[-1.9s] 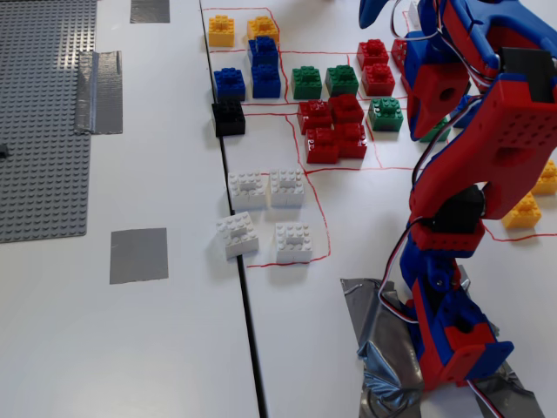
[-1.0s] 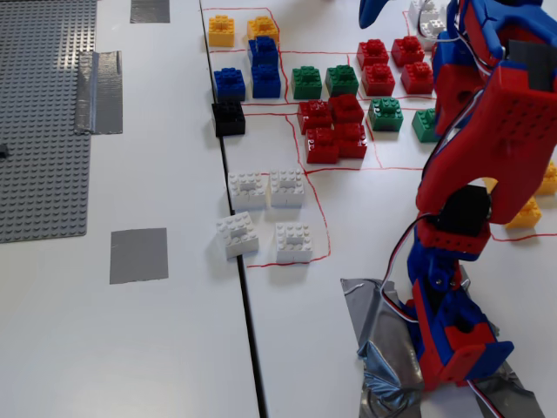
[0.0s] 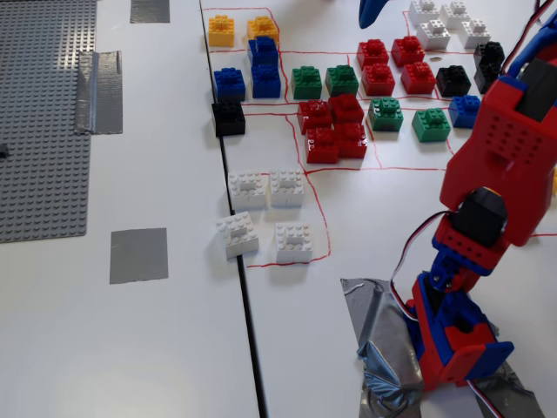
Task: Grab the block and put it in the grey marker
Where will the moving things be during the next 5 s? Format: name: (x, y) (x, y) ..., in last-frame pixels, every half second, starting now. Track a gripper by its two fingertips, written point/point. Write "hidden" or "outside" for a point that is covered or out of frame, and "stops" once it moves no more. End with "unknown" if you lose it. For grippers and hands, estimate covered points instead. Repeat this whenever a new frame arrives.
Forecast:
red and blue gripper: (521, 157)/(533, 163) (517, 168)/(539, 174) (513, 179)/(545, 185) (506, 182)/(544, 189) (501, 186)/(544, 193) (501, 190)/(544, 197) (501, 197)/(545, 204) (500, 204)/(542, 211) (501, 207)/(539, 214) stops

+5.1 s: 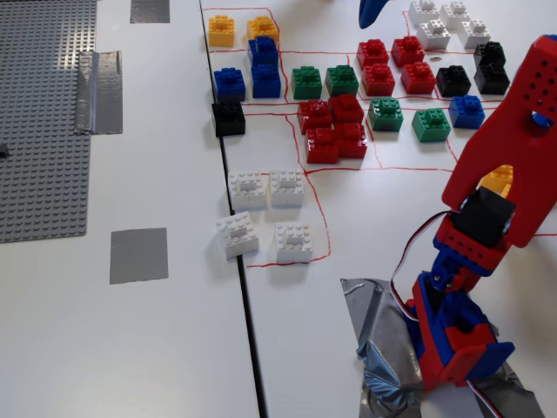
yellow block: hidden hidden (360, 130) (230, 157) (152, 221) (143, 246) stops
red and blue gripper: (504, 208)/(539, 215) (487, 152)/(524, 160) (341, 133)/(368, 147) (209, 160)/(251, 172) (128, 229)/(176, 229) (119, 256)/(166, 252) (114, 252)/(171, 251) (135, 197)/(174, 199) (183, 123)/(192, 129) (272, 104)/(279, 109) (361, 84)/(366, 90)

